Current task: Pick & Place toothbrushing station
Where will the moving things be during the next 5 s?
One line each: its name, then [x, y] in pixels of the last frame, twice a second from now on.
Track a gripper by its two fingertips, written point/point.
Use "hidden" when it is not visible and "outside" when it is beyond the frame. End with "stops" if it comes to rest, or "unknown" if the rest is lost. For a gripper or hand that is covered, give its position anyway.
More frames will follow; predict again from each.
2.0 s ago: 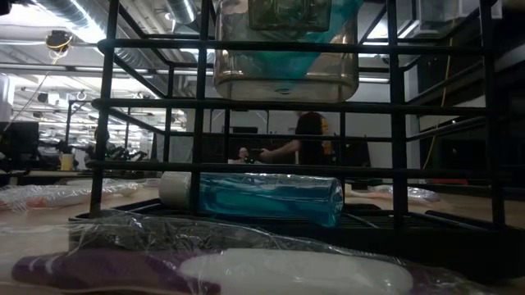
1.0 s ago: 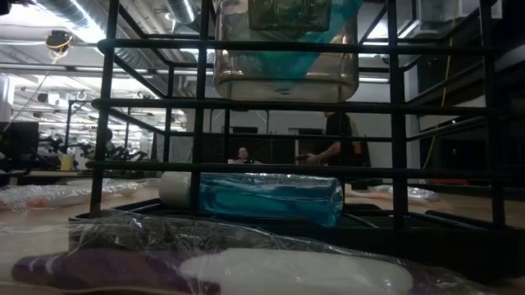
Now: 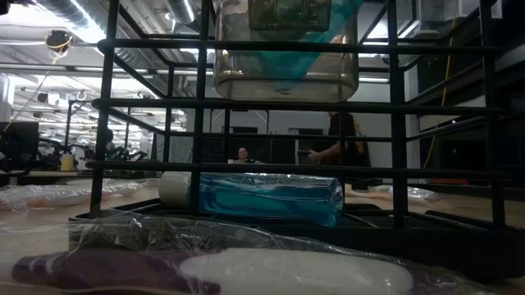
wrapped purple toothbrush: hidden [427, 10] [404, 29] [415, 21] [420, 25] [407, 59] [394, 94] [394, 114] [393, 120] stops
robot's right gripper: outside outside outside outside outside outside outside outside/[328, 20] outside/[337, 26] outside outside

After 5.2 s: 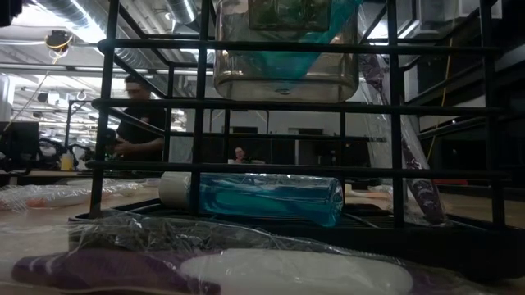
wrapped purple toothbrush: [402, 193] [402, 193] [402, 193] [402, 193] [404, 171] [408, 114] [413, 57] [412, 30] [408, 21] [404, 13] [397, 42]
robot's left gripper: outside outside [132, 5]/outside outside outside outside outside outside outside outside outside
robot's right gripper: outside [380, 87]/[395, 93] [388, 158]/[406, 167] [371, 182]/[389, 190] [366, 193]/[380, 198] [338, 167]/[338, 168] [330, 33]/[330, 33] outside outside outside outside

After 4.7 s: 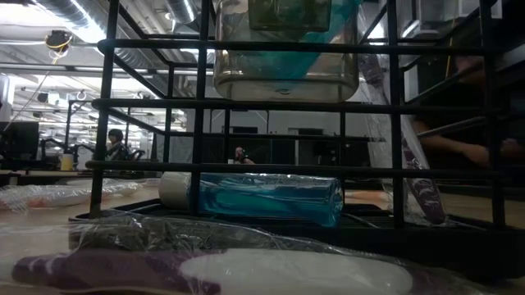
wrapped purple toothbrush: [402, 10] [394, 64] [392, 111] [393, 115] stops
robot's left gripper: outside outside outside outside outside outside [76, 81]/[63, 34] [21, 138]/outside outside outside outside

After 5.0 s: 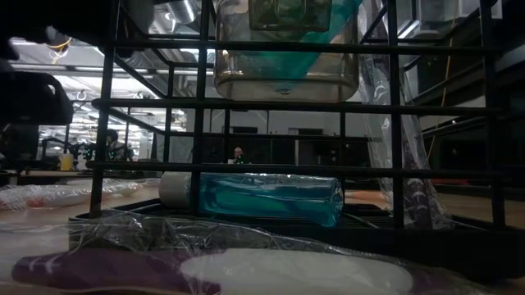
wrapped purple and white toothbrush: [234, 265] [234, 265] [226, 264] [230, 224] [176, 111] [94, 52] hidden hidden hidden hidden hidden
robot's left gripper: outside outside outside outside outside outside [162, 28]/[162, 28] outside outside outside outside

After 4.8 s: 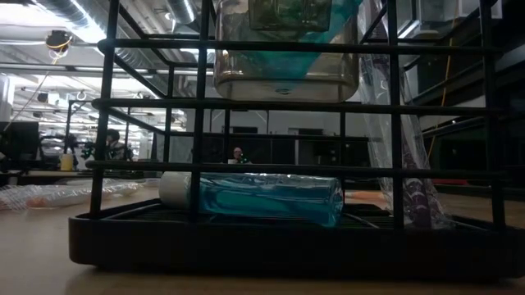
wrapped purple and white toothbrush: hidden hidden [429, 30] [418, 73] [415, 110] [429, 115] stops
robot's left gripper: outside outside outside outside outside outside outside [189, 102]/[189, 101] [166, 141]/[167, 143] [156, 154]/[157, 154] [174, 168]/[177, 168]

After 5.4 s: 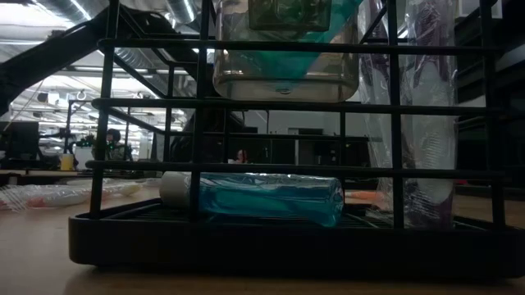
toothbrush in clear wrapper: [168, 184] [168, 184] [168, 184] [168, 184] [168, 184] [168, 184] [170, 184] [179, 162] hidden hidden hidden
robot's left gripper: [167, 174]/[170, 175] [167, 175]/[169, 175] [159, 173]/[160, 173] [174, 165]/[174, 166] [158, 169]/[160, 168] [163, 174]/[164, 173] [158, 182]/[160, 181] [162, 167]/[162, 167] [211, 99]/[211, 99] outside outside

